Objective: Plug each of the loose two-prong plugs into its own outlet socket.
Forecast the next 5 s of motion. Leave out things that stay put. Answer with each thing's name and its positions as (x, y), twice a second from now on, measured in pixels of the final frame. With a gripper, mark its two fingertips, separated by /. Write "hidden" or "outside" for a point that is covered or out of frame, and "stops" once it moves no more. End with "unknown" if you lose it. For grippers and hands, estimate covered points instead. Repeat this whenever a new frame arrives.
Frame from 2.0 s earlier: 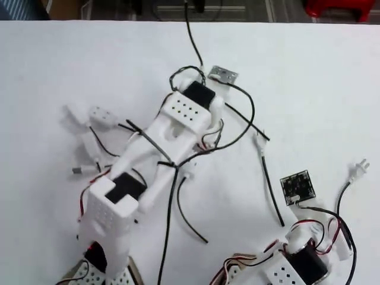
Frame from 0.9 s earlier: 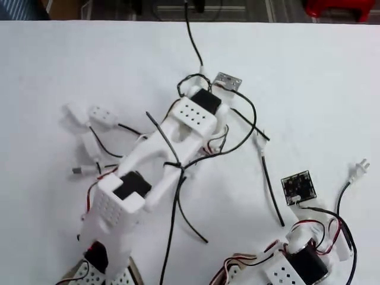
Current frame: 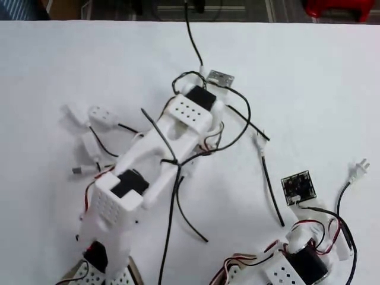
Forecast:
white socket with curved black cord: (186, 182) (186, 182) (186, 182) (185, 182) (184, 183) (183, 184) (183, 183) (184, 178) (187, 151) (190, 125) (189, 97)
left gripper: (177, 151)/(202, 160) (172, 146)/(199, 154) (173, 148)/(199, 156) (174, 151)/(198, 158) (175, 155)/(197, 160) (176, 159)/(195, 163) (177, 160)/(194, 163) (177, 155)/(194, 159) (180, 130)/(196, 134) (182, 105)/(197, 109) (180, 76)/(195, 81)
right gripper: (294, 233)/(334, 221) (294, 233)/(334, 221) (294, 233)/(334, 221) (295, 234)/(336, 223) (295, 235)/(339, 226) (296, 237)/(341, 229) (296, 237)/(341, 229) (296, 237)/(342, 229) (297, 237)/(343, 230) (298, 237)/(344, 230) (300, 239)/(347, 234)

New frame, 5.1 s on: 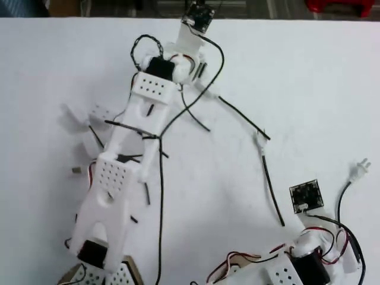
white socket with curved black cord: (189, 91) (201, 102) (200, 113) (211, 103) (241, 98) stops
left gripper: (179, 70)/(194, 75) (194, 81)/(208, 87) (193, 96)/(207, 104) (200, 82)/(215, 89) (179, 69)/(195, 74) (52, 81)/(66, 80) (25, 127)/(40, 121) (30, 163)/(46, 157) (36, 194)/(52, 189) (35, 198)/(50, 192) (32, 198)/(47, 193)
right gripper: (300, 239)/(347, 235) (302, 244)/(353, 245) (304, 246)/(359, 252) (305, 247)/(366, 259) (304, 249)/(370, 260) (304, 249)/(370, 260) (304, 249)/(370, 260) (280, 218)/(334, 214) (251, 179)/(290, 156) (170, 161)/(190, 130) (115, 138)/(131, 112)

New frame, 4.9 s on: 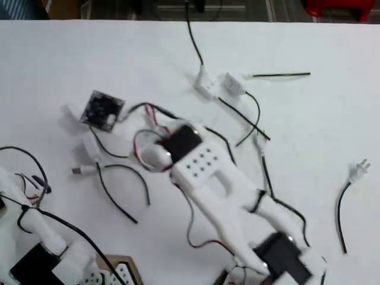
white socket with gently bent black cord: hidden (119, 126) (118, 126) (117, 125) (116, 125) (124, 117) (141, 99) (224, 86) (264, 130) (261, 165) (229, 175)
left gripper: (34, 197)/(49, 191) (24, 203)/(37, 198) stops
right gripper: (120, 141)/(137, 114) (94, 126)/(108, 102) (95, 125)/(108, 104) (96, 125)/(107, 106) (96, 124)/(105, 108) (103, 114)/(116, 99) (120, 90)/(139, 77) (209, 72)/(234, 67) (252, 117)/(277, 117) (255, 150)/(275, 152) (222, 161)/(244, 163)

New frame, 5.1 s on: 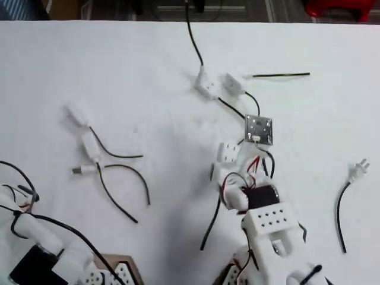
white socket with gently bent black cord: (223, 177) (222, 192) (221, 195) stops
white socket with gently bent black cord: (101, 166) (101, 166) (101, 166) (101, 166) (101, 166) (101, 166) (105, 162) (110, 155) (110, 155) (89, 162) (60, 172)
white two-prong plug with black cord: (106, 173) (106, 173) (106, 173) (106, 173) (106, 173) (106, 173) (106, 173) (106, 173) (103, 182) (80, 181) (52, 175)
left gripper: (24, 204)/(38, 199) (24, 204)/(38, 199) (28, 185)/(44, 175) (48, 169)/(68, 153) (64, 169)/(84, 150) (70, 174)/(89, 154) (85, 177)/(99, 153) (89, 177)/(102, 152) (87, 178)/(96, 162) (73, 172)/(80, 170) (57, 164)/(62, 174)
right gripper: (216, 163)/(237, 166) (228, 165)/(260, 170) (255, 165)/(298, 186) (266, 168)/(312, 197) (262, 168)/(308, 196) (258, 170)/(304, 195) (254, 170)/(300, 194) stops

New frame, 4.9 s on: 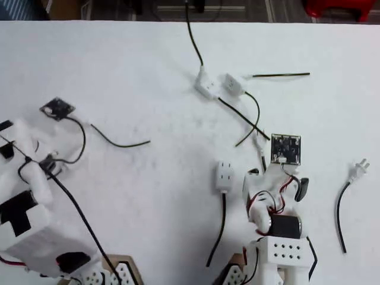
white two-prong plug with black cord: (52, 173) (53, 181) (53, 181) (52, 182) (58, 180) (46, 166) (26, 134) (30, 103) (52, 90) (83, 107) (124, 119)
left gripper: (56, 163)/(61, 172) (61, 167)/(68, 179) (61, 168)/(68, 180) (61, 168)/(67, 180) (64, 168)/(69, 178) (51, 151)/(57, 160) (27, 117)/(37, 120) (26, 90)/(40, 86) (40, 82)/(59, 76) (65, 100)/(89, 95) (112, 108)/(134, 109)
right gripper: (253, 171)/(299, 194) (253, 171)/(299, 194) (253, 171)/(299, 194) (253, 171)/(299, 194) (253, 170)/(299, 194) (254, 169)/(299, 194) (254, 169)/(299, 194) (254, 169)/(299, 194) (254, 169)/(299, 194) (263, 146)/(319, 163) (250, 105)/(299, 103)

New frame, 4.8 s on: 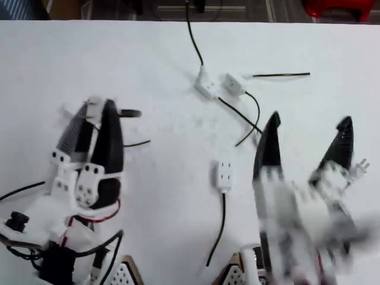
white two-prong plug with black cord: (103, 111) (156, 130) (160, 128) (164, 126) (166, 123) (166, 122) (162, 122) (161, 121) (162, 122) (162, 121) hidden
left gripper: (86, 102)/(110, 99) (151, 118)/(170, 125) (155, 120)/(173, 127) (158, 122)/(176, 128) (157, 121)/(175, 126) (157, 121)/(175, 125) (153, 120)/(171, 125) stops
right gripper: (276, 112)/(349, 117) (211, 95)/(224, 81) (187, 98)/(197, 87) (163, 100)/(170, 93) (188, 90)/(194, 84) (171, 115)/(177, 108) (186, 90)/(192, 84) (183, 100)/(188, 94) (152, 80)/(157, 73) (198, 59)/(205, 55) (121, 97)/(126, 89)

